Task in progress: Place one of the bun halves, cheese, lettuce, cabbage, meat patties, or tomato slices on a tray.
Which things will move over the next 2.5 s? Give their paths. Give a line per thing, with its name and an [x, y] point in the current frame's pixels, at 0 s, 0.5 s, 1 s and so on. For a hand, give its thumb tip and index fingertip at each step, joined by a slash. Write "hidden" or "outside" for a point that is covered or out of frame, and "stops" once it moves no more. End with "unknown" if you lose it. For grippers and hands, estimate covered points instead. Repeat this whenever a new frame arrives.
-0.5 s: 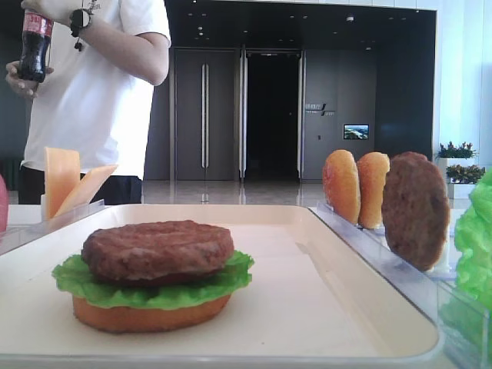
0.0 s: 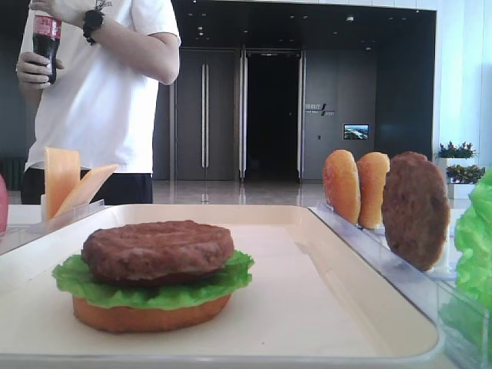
cola bottle with red label: [46, 44] [116, 28] [175, 36] [109, 49] [28, 51] hidden
hand on the left: [63, 67]/[48, 62] [131, 56]/[121, 47] [168, 51]/[183, 64] [94, 44]/[100, 64] [47, 72]/[23, 63] outside
hand on the right: [46, 4]/[30, 5] outside outside [106, 3]/[88, 1] [35, 8]/[16, 3] outside
passerby's hand: outside outside [490, 116]/[485, 121] [406, 133]/[402, 139] outside [299, 174]/[302, 180]

